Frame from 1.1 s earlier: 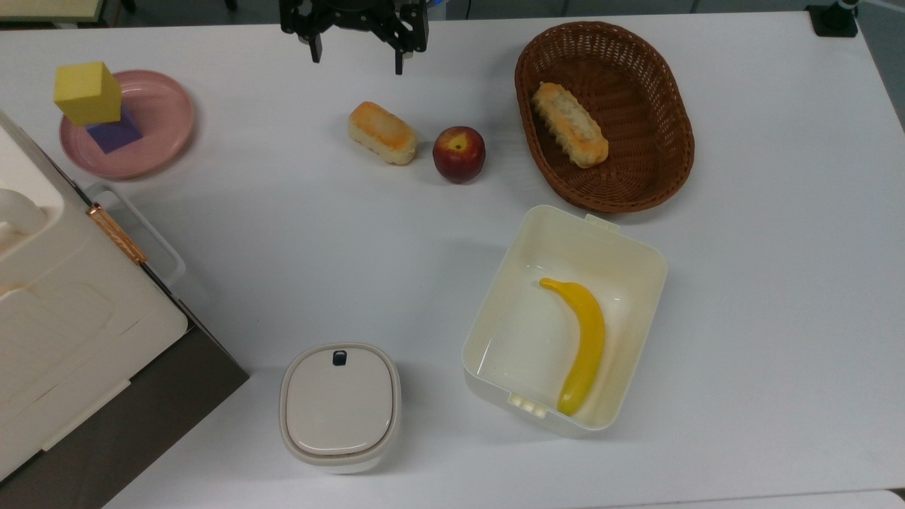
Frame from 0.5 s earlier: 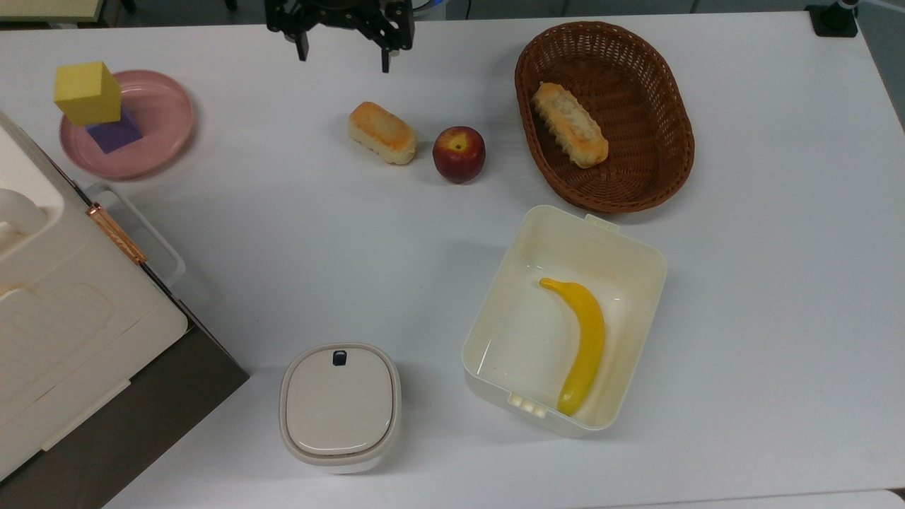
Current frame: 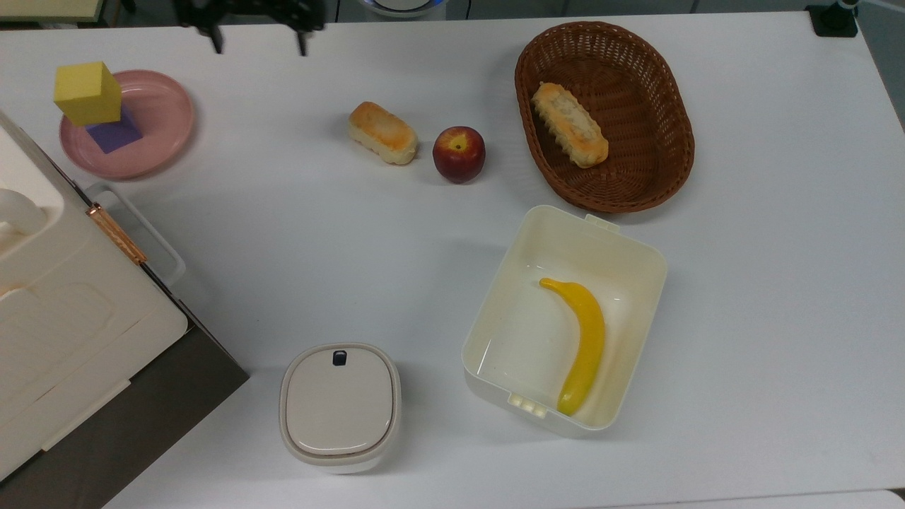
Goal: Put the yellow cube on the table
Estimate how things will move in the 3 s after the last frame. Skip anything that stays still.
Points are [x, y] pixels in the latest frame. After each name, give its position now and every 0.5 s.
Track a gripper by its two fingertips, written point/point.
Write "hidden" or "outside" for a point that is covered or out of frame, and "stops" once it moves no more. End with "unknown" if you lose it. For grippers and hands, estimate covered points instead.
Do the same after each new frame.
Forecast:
yellow cube: [88, 93] [88, 93] [88, 93] [88, 94] [119, 107] [233, 142] [341, 198]
gripper: [224, 47]/[301, 50] [78, 26]/[152, 22] [37, 64]/[106, 62] [62, 93]/[119, 88] [81, 101]/[126, 97] [226, 152]/[272, 150] [321, 169]/[378, 169]

